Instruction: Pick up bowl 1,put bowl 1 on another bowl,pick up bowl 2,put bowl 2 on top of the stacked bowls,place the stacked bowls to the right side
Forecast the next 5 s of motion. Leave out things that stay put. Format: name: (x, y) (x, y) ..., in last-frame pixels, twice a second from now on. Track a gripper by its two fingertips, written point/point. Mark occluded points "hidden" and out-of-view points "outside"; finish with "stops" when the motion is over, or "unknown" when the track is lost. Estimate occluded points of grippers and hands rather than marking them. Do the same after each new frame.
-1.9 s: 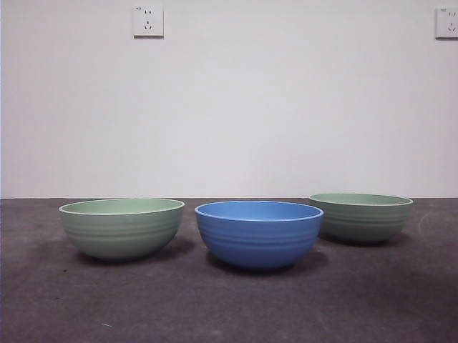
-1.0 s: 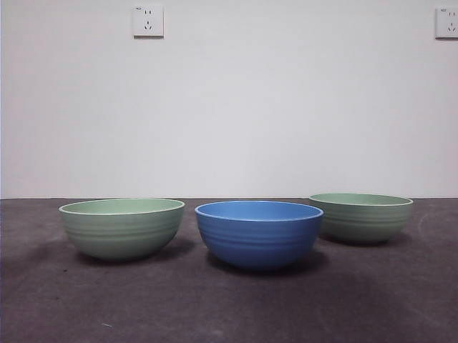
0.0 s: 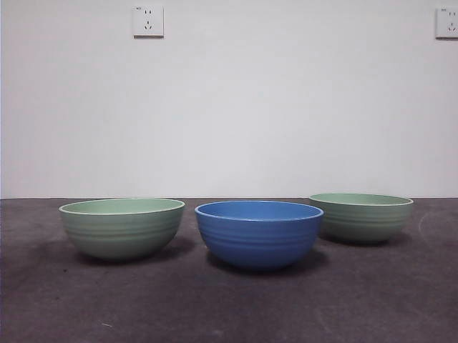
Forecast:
green ribbed bowl: (361, 218) (361, 218) (361, 218) (361, 218) (359, 209) (316, 143) (273, 189) (261, 213) (258, 217) stops
green ribbed bowl: (122, 229) (122, 229) (122, 229) (122, 229) (122, 229) (122, 229) (122, 229) (122, 229) (122, 229) (122, 229) (125, 219)
left black gripper: outside outside outside outside outside outside outside outside (32, 70)/(0, 82) (74, 168)/(20, 182) (93, 209)/(45, 218)
right black gripper: outside (434, 44)/(457, 68) (380, 133)/(446, 155) (384, 209)/(422, 222) (396, 207)/(407, 211) (358, 143)/(364, 145) (317, 181)/(323, 182) (294, 202)/(317, 202) (287, 146)/(318, 152) outside outside

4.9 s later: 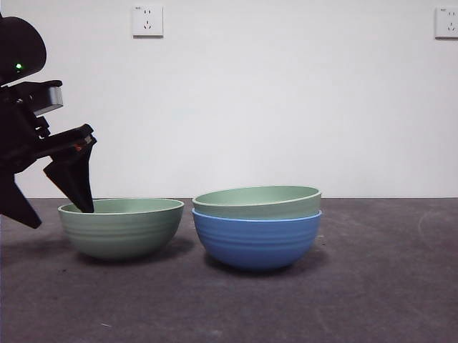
green ribbed bowl: (258, 217) (258, 217) (258, 217) (256, 216) (256, 216) (258, 217) (258, 217) (258, 217) (257, 217) (298, 193) (353, 191)
green ribbed bowl: (122, 229) (137, 182) (187, 108) (237, 141) (253, 200) (255, 204) (255, 204) (255, 204) (255, 203) (297, 180) (353, 179)
blue ribbed bowl: (258, 234) (258, 234) (258, 234) (256, 234) (256, 234) (258, 234) (258, 234) (258, 234) (256, 235) (297, 210) (353, 208)
left black gripper: (91, 217)/(38, 227) (101, 179)/(75, 182) (146, 110)/(138, 111) (195, 137)/(185, 138) (216, 184)/(194, 185) (227, 146)/(183, 153) outside outside outside outside outside
right black gripper: outside outside outside outside outside outside (271, 180)/(341, 201) (284, 203)/(331, 218) (296, 218)/(317, 225) (336, 192)/(352, 196) (388, 192)/(404, 196)

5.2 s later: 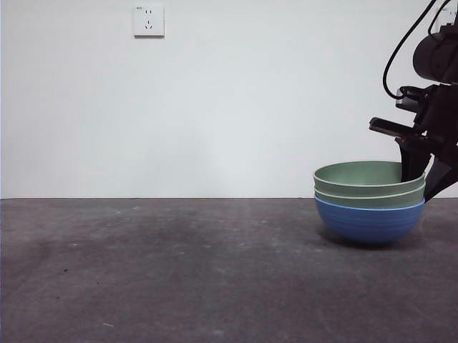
right black gripper: (404, 202)/(420, 205) (400, 207)/(417, 211) (387, 182)/(421, 193) (424, 120)/(457, 137) outside outside outside outside outside outside outside

